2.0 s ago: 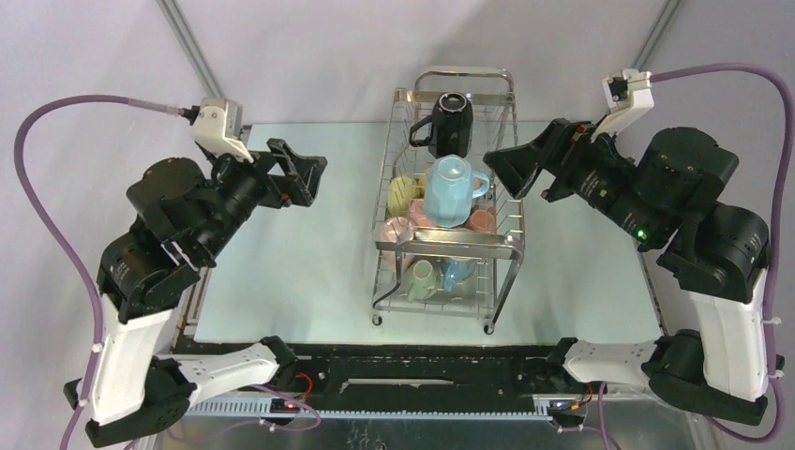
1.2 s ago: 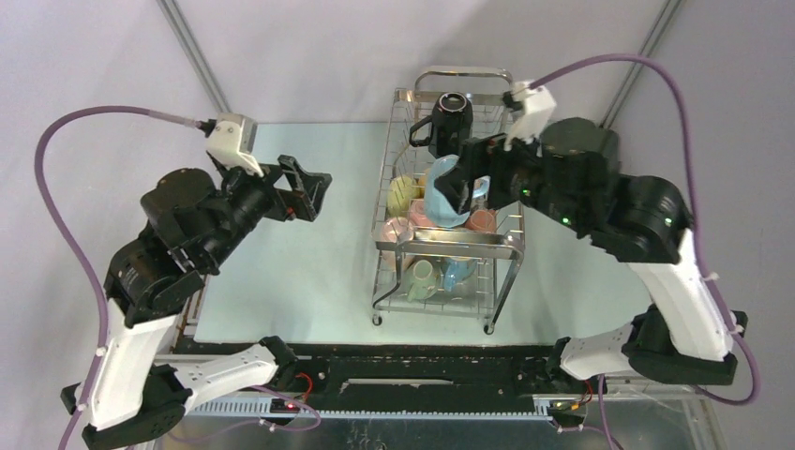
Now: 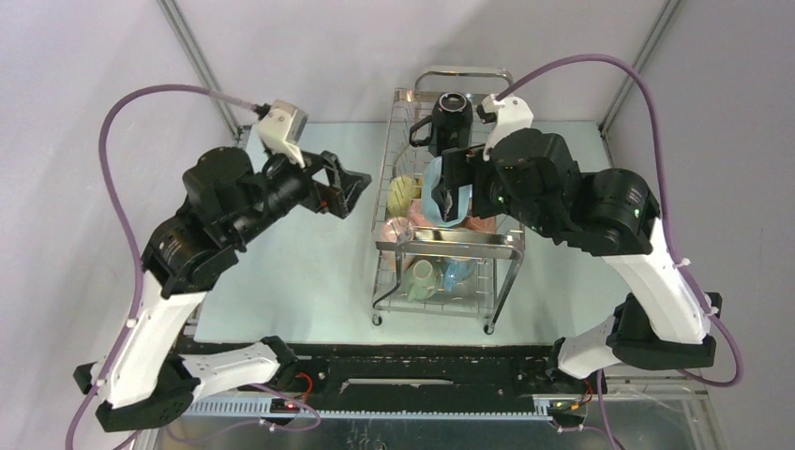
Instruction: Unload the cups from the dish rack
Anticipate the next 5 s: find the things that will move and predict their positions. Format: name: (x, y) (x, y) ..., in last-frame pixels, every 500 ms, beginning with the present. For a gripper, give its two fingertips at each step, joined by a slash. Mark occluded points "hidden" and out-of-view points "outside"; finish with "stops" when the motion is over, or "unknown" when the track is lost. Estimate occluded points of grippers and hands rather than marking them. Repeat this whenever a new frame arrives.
large light blue mug: (451, 191) (451, 191) (451, 191) (451, 191) (450, 189) (446, 161) (455, 132) (458, 125) (453, 126) stops
robot's left gripper: (331, 158)/(371, 175) (409, 156)/(438, 190) (439, 157)/(465, 191) (448, 166)/(471, 197) (448, 166)/(471, 194) (436, 141)/(462, 152) (447, 113)/(462, 106) (454, 119)/(463, 104) (451, 120)/(452, 101) (447, 121)/(447, 101) (438, 121)/(438, 102)
robot's right gripper: (437, 192)/(482, 180) (484, 173)/(529, 168) (493, 176)/(539, 172) (490, 180)/(535, 176) (482, 184)/(525, 179) (475, 175)/(510, 173) (446, 173)/(471, 170) (447, 150)/(460, 150) (441, 136)/(443, 136) (437, 134)/(437, 134) (433, 138)/(433, 138)

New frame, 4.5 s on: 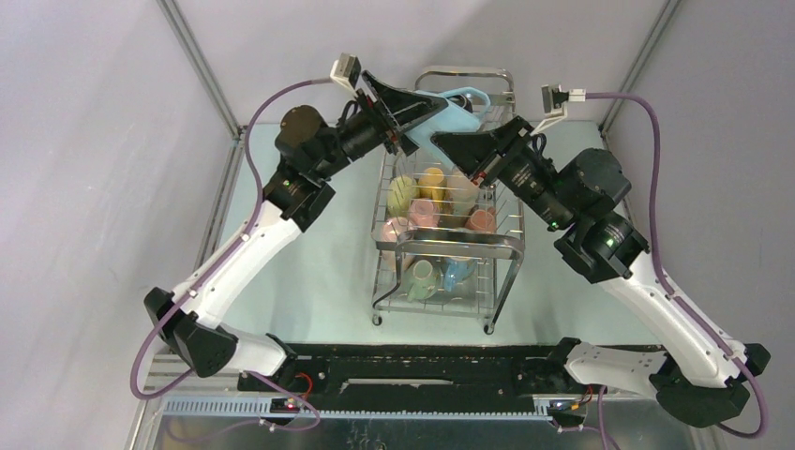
large light blue mug: (448, 124) (450, 124) (455, 123) (516, 112) (589, 120) (581, 171) (549, 192) (539, 195) stops
robot's left gripper: (446, 121)/(446, 101) (438, 121)/(438, 102) (425, 109)/(423, 92) (395, 106)/(404, 95) (360, 130)/(381, 130) (314, 164)/(345, 169) (307, 202)/(339, 206) (306, 204)/(339, 207) (308, 205)/(341, 208) (311, 205)/(344, 207) (313, 191)/(347, 194)
robot's right gripper: (437, 134)/(437, 134) (433, 138)/(433, 138) (449, 133)/(449, 133) (500, 119)/(501, 119) (596, 111)/(597, 112) (568, 173)/(569, 174) (535, 186)/(536, 187) (527, 189)/(528, 189) (526, 187)/(531, 189) (522, 174)/(535, 180) (530, 164)/(546, 172)

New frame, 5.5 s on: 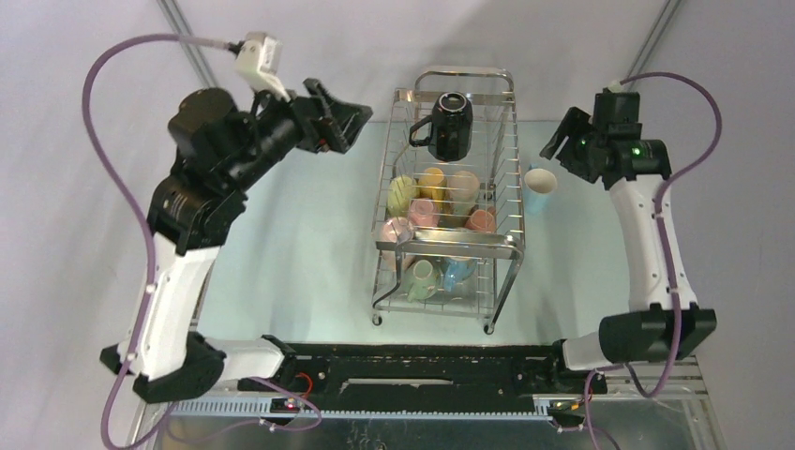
black mug: (448, 126) (448, 126) (448, 126) (448, 126) (448, 126) (448, 127) (446, 118) (455, 105) (476, 98) stops
robot's left gripper: (330, 103)/(369, 108) (387, 80)/(432, 94) (424, 84)/(467, 101) (438, 93)/(478, 111) (442, 105)/(478, 122) (442, 106)/(477, 122) (437, 102)/(472, 114) (441, 78)/(469, 75) (465, 79)/(484, 67) (477, 89)/(489, 71) (474, 85)/(483, 65)
robot's right gripper: (545, 154)/(571, 168) (553, 147)/(585, 164) (550, 147)/(584, 163) (547, 142)/(582, 156) (546, 142)/(580, 157) (540, 144)/(574, 157) (517, 136)/(549, 143) (481, 130)/(506, 132) (468, 122)/(483, 125) (477, 103)/(483, 104) (476, 95)/(476, 95)

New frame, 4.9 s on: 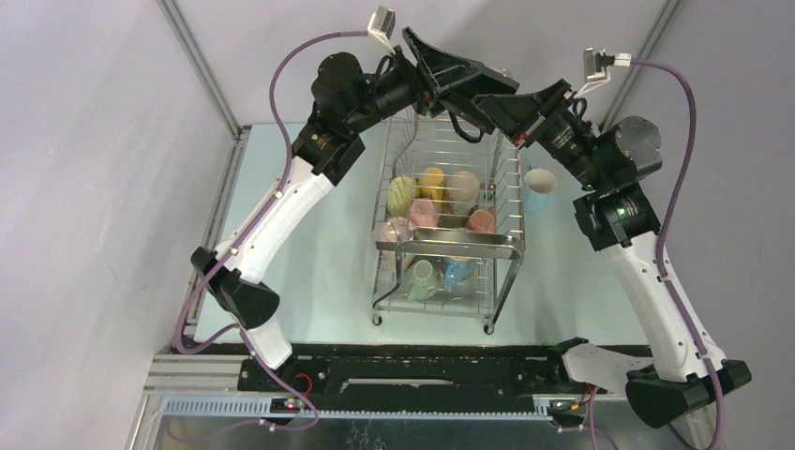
black mug: (481, 97) (476, 94) (496, 90) (559, 103) (576, 129) (583, 157) (590, 185) (587, 191) (582, 192) (577, 193) (573, 189)
robot's left gripper: (475, 85)/(483, 66) (467, 82)/(477, 62) (420, 52)/(427, 34) (381, 96)/(397, 91) (344, 167)/(368, 170) (334, 210)/(361, 209) (330, 227)/(358, 227) (329, 232)/(358, 232) stops
robot's right gripper: (477, 96)/(477, 96) (473, 93)/(473, 93) (490, 88)/(490, 88) (557, 91)/(557, 91) (587, 138)/(587, 138) (589, 169)/(590, 169) (583, 180)/(583, 180) (576, 182)/(576, 182) (573, 185)/(573, 185) (567, 181)/(572, 185) (562, 174)/(574, 182)

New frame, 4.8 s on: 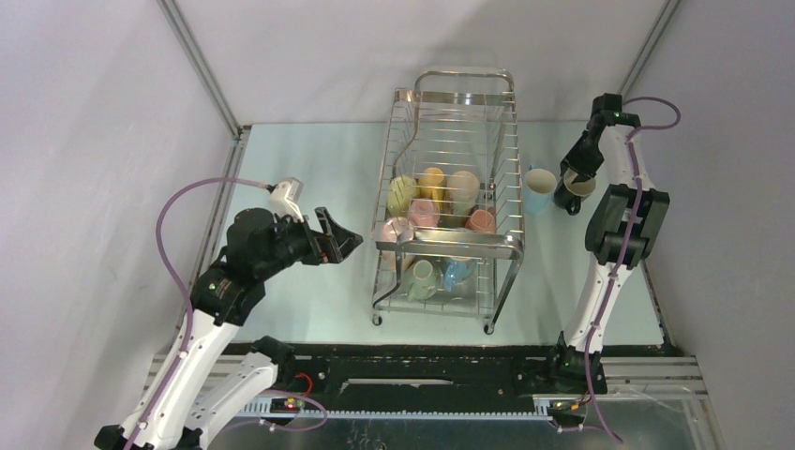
robot's left gripper: (332, 237)/(360, 236) (338, 234)/(366, 234) (349, 233)/(376, 232) (359, 242)/(390, 246) (364, 243)/(394, 249) (379, 230)/(409, 241) (389, 220)/(416, 239) (394, 225)/(418, 246) (394, 223)/(419, 242) (387, 226)/(414, 241) (377, 231)/(406, 241)
robot's right gripper: (564, 176)/(573, 182) (563, 162)/(580, 173) (568, 150)/(588, 164) (546, 162)/(567, 180) (506, 202)/(528, 216) (503, 212)/(523, 226) (498, 213)/(517, 226) stops

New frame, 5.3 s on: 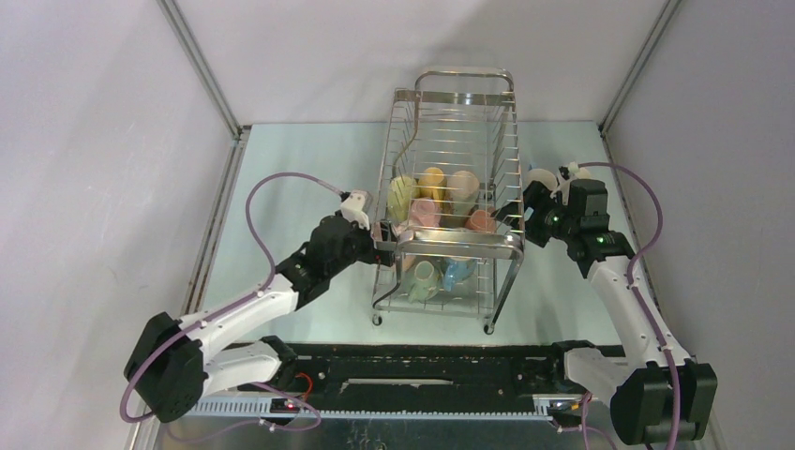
glossy pale pink mug: (397, 246) (393, 243) (382, 243) (372, 246) (375, 245) (386, 241) (395, 237) (395, 231) (394, 224) (383, 221) (374, 219)
robot's left gripper: (373, 234)/(402, 241) (366, 232)/(394, 235) (353, 231)/(381, 230) (345, 231)/(372, 226) (351, 233)/(376, 225) (366, 230)/(387, 220) (374, 228)/(392, 217) (383, 224)/(399, 212) (376, 222)/(391, 208) (364, 223)/(379, 207) (348, 213)/(363, 195)
robot's right gripper: (493, 215)/(511, 228) (492, 214)/(509, 227) (490, 215)/(508, 227) (489, 215)/(507, 227) (489, 216)/(507, 228) (480, 210)/(496, 218) (465, 214)/(478, 220) (457, 213)/(468, 215) (466, 215)/(477, 219) (476, 213)/(486, 219) (490, 206)/(501, 214)

